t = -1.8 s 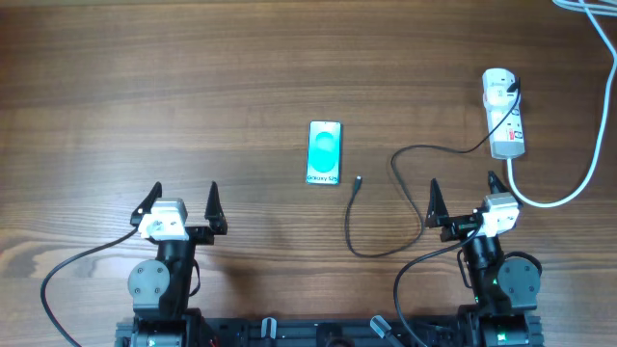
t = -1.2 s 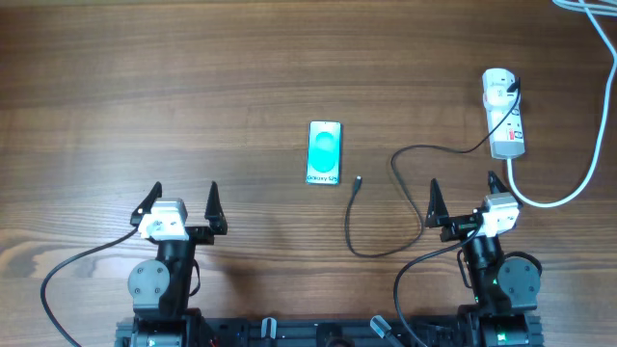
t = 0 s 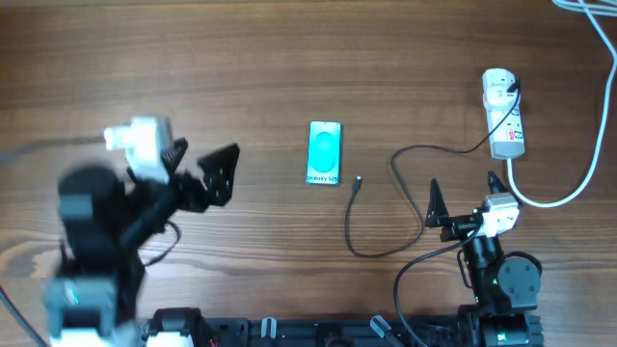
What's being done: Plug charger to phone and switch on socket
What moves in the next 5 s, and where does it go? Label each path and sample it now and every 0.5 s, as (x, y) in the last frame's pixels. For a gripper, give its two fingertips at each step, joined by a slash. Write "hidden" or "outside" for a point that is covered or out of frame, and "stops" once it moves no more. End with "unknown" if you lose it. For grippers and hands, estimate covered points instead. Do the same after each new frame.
phone with turquoise screen: (324, 152) (324, 152) (324, 152) (324, 152) (324, 152) (324, 152) (324, 152) (321, 128) (318, 103) (313, 88) (306, 81)
robot's left gripper: (187, 144)/(236, 147) (248, 148)/(294, 140) (278, 133)/(326, 132) (309, 145)/(353, 145) (304, 152)/(346, 154) (306, 147)/(346, 149) (311, 148)/(341, 150) (309, 149)/(340, 148) (325, 117)/(340, 90) (306, 91)/(309, 56) (306, 91)/(308, 55)

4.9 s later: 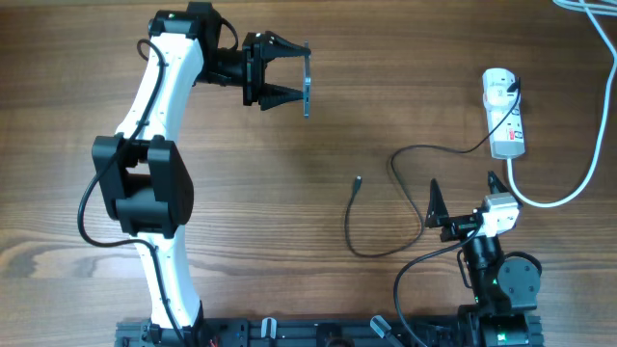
robot's right gripper: (434, 181)/(488, 174) (434, 181)/(488, 174) (414, 206)/(426, 182) (388, 170)/(415, 150) (282, 120)/(343, 106) (273, 91)/(333, 87) (285, 89)/(321, 88) (285, 86)/(319, 85) (293, 86)/(309, 86) (302, 87)/(304, 87) (309, 86)/(311, 87)

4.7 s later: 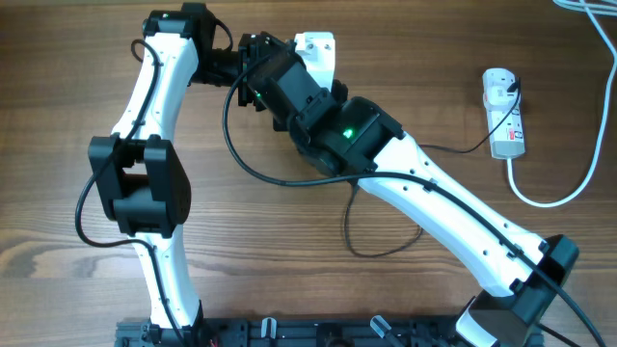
phone with turquoise screen: hidden hidden hidden hidden (305, 79) (296, 83) (253, 112) (239, 119) stops
robot's left gripper: (301, 93)/(304, 55) (302, 95)/(303, 48) (302, 94)/(302, 53) (302, 88)/(302, 61) (301, 77)/(301, 74) (292, 83)/(292, 82) (249, 114)/(250, 113) (232, 115)/(233, 114) stops
robot's right gripper: (303, 87)/(305, 87) (321, 89)/(322, 91) (316, 88)/(316, 90) (304, 89)/(304, 91) (300, 77)/(300, 84) (323, 47)/(358, 96) (378, 138)/(415, 153) (348, 195)/(369, 201) (348, 195)/(363, 199) (352, 193)/(360, 196) (355, 194)/(358, 195)

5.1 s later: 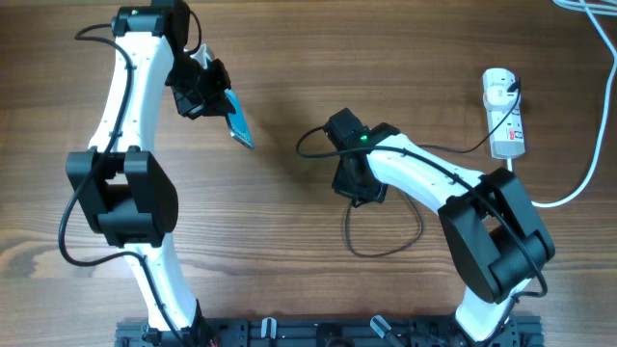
phone with turquoise screen: (238, 120) (271, 99) (301, 85) (322, 82) (322, 83) stops
black charger cable: (413, 183) (404, 177) (395, 172) (389, 168) (388, 166) stops
robot's left gripper: (232, 114)/(233, 113) (262, 97)/(263, 97) (310, 89)/(311, 88) (318, 81)/(318, 81) (317, 81)/(318, 81) (316, 83)/(317, 83) (322, 86)/(322, 86) stops
robot's right gripper: (355, 194)/(357, 194) (348, 169)/(349, 169) (305, 179)/(305, 179) (309, 164)/(310, 164) (315, 156)/(315, 156) stops

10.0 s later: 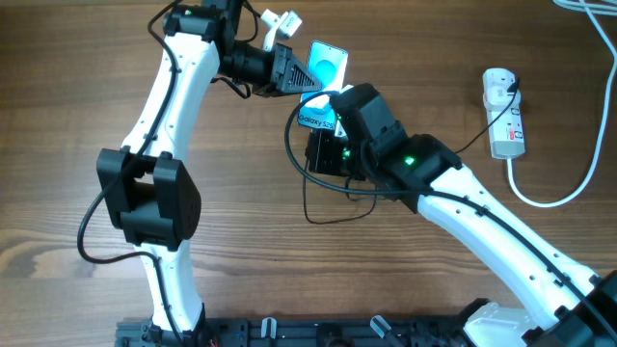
phone with turquoise screen: (323, 85) (322, 84) (322, 84) (323, 81) (326, 67) (327, 59) stops
robot's left gripper: (320, 88)/(320, 88) (319, 87)/(319, 86) (319, 86)/(319, 86) (320, 85)/(320, 85) (322, 66)/(322, 65) (323, 59)/(323, 59) stops
robot's right gripper: (310, 149)/(311, 149) (309, 148)/(310, 148) (309, 147)/(310, 147) (317, 149)/(317, 149) (321, 136)/(322, 136) (322, 130)/(323, 130) stops

